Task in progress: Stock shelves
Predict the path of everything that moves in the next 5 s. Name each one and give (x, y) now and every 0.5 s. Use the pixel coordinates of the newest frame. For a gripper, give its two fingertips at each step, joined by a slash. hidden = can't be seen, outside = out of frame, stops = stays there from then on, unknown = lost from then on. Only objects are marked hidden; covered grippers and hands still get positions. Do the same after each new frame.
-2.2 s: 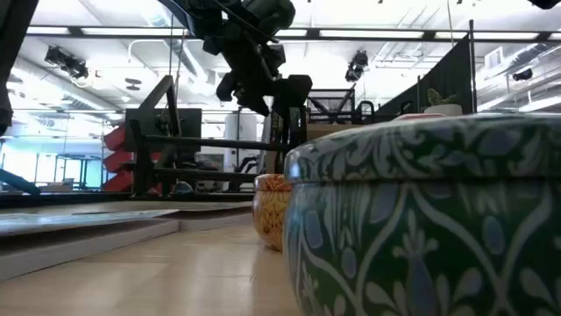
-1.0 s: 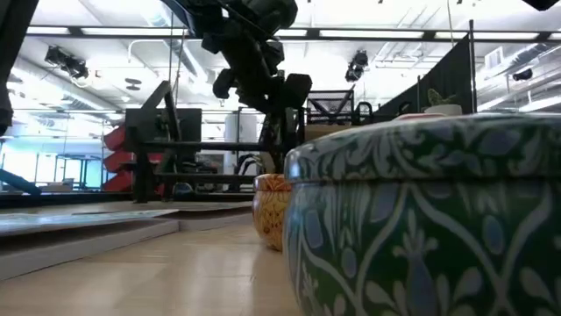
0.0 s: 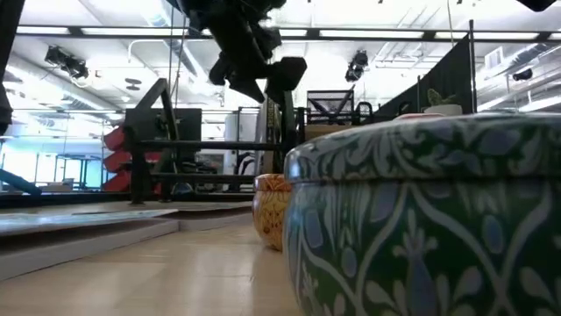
light blue book: (61, 237) (61, 237) (61, 237) (61, 237) (65, 240) (66, 227) (72, 138) (163, 47) (229, 65) (241, 130) (245, 127)
teal and beige paperback: (200, 214) (200, 214) (200, 214) (200, 214) (200, 214) hidden (195, 201) (196, 207) stops
orange patterned tin: (298, 213) (298, 213) (298, 213) (298, 213) (301, 210) (286, 219) stops
left gripper: (262, 103)/(283, 104) (265, 24)/(286, 13) (102, 63)/(110, 69) outside outside (4, 197)/(12, 193) outside outside (231, 75)/(238, 77) (240, 100)/(245, 102) (245, 98)/(259, 100)
right gripper: (534, 11)/(541, 11) (529, 13)/(536, 13) (511, 21)/(519, 21) (341, 82)/(349, 82) (192, 218)/(205, 225) (194, 235)/(210, 237) (301, 161)/(313, 163) outside (484, 23)/(491, 30) (490, 20)/(498, 27) (493, 19)/(500, 26)

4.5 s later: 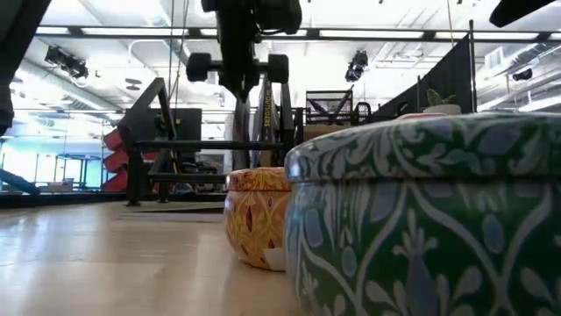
light blue book: (241, 130) (245, 127) (251, 124) (254, 123) stops
left gripper: (240, 100)/(245, 102) (245, 98)/(259, 100) (253, 83)/(271, 83) (246, 54)/(262, 55) (211, 101)/(218, 103) (219, 138)/(224, 138) (232, 109)/(237, 110) (244, 55)/(250, 56) (202, 68)/(211, 68) (206, 214)/(216, 214) (243, 129)/(251, 127)
right gripper: (490, 20)/(498, 27) (493, 19)/(500, 26) (494, 18)/(501, 25) (494, 18)/(501, 25) (495, 14)/(503, 21) (492, 12)/(501, 20) (494, 12)/(502, 19) (450, 31)/(457, 39) (401, 55)/(409, 63) (378, 83)/(387, 91) (344, 101)/(353, 110)

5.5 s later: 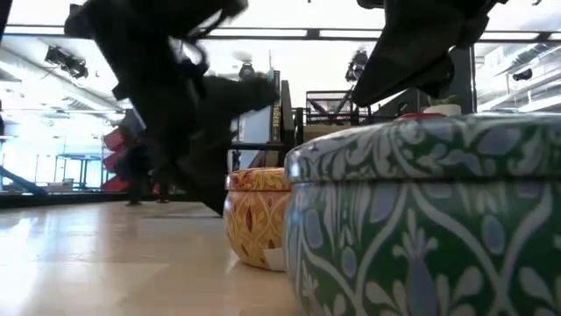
teal and beige paperback: (210, 211) (212, 218) (225, 218) (257, 207) (230, 208) (116, 228) (97, 233) (141, 229) (186, 225) (222, 210) (258, 195)
orange patterned tin: (285, 219) (285, 219) (285, 219) (285, 219) (286, 221) (288, 224) (294, 225) (305, 225) (315, 225) stops
green patterned tin: (447, 233) (446, 233) (445, 233) (446, 233) (450, 234) (458, 234) (468, 235) (479, 235) (491, 235) stops
left gripper: (223, 216)/(231, 214) (164, 203)/(173, 202) (153, 223)/(173, 219) (201, 223)/(232, 200) (208, 205)/(232, 174) (172, 159)/(188, 149) (154, 151)/(166, 150) (148, 170)/(159, 169) (142, 188)/(152, 188) (176, 197)/(193, 185) (211, 207)/(235, 181)
right gripper: (351, 97)/(360, 106) (341, 173)/(352, 178) (323, 209)/(334, 212) (309, 209)/(319, 212) (308, 209)/(319, 212) (307, 208)/(318, 211) (310, 208)/(320, 211) (315, 208)/(325, 212) (320, 209)/(330, 212) (333, 207)/(344, 211) (346, 205)/(358, 209)

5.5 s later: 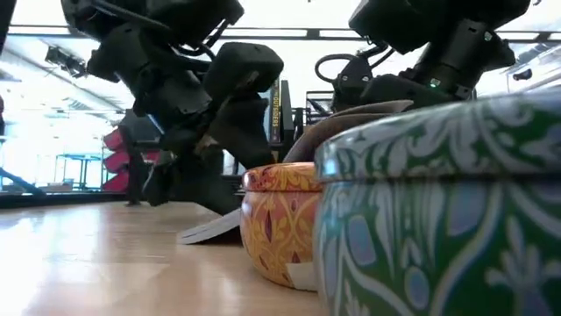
light blue book: (258, 123) (258, 123) (258, 123) (258, 123) (258, 123) (258, 123) (258, 123) (258, 123) (261, 126) (263, 125) (270, 124)
teal and beige paperback: (294, 180) (288, 164) (283, 148) (284, 137) (290, 118) (288, 24) (255, 54) (228, 112) (251, 132) stops
left gripper: (245, 216)/(276, 178) (247, 191)/(271, 151) (249, 166)/(265, 125) (258, 156)/(268, 114) (265, 115)/(271, 94) outside outside (224, 88)/(232, 84) (248, 107)/(258, 105) (251, 106)/(261, 104) (257, 102)/(271, 100)
right gripper: (359, 204)/(372, 207) (367, 203)/(379, 206) (374, 202)/(386, 206) (374, 199)/(386, 203) (394, 177)/(405, 181) (427, 111)/(436, 117) (438, 102)/(448, 107) (443, 107)/(453, 112) stops

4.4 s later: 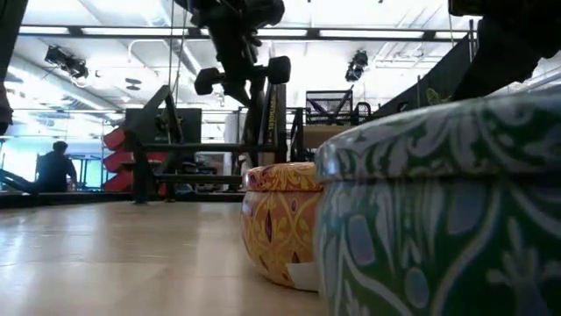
light blue book: (261, 126) (269, 124) (274, 124) (269, 125) stops
left gripper: (250, 107)/(259, 104) (256, 103)/(269, 101) (259, 101)/(276, 98) (258, 97)/(272, 96) (272, 60)/(287, 58) outside outside outside outside outside outside

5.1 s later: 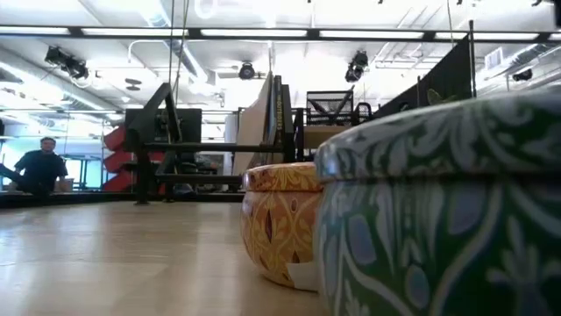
right gripper: outside outside outside (491, 184)/(508, 184) (479, 185)/(496, 185) (469, 186)/(486, 186) (470, 183)/(487, 183) (468, 173)/(485, 173) (443, 180)/(458, 180) (434, 184)/(450, 184) (436, 180)/(451, 180)

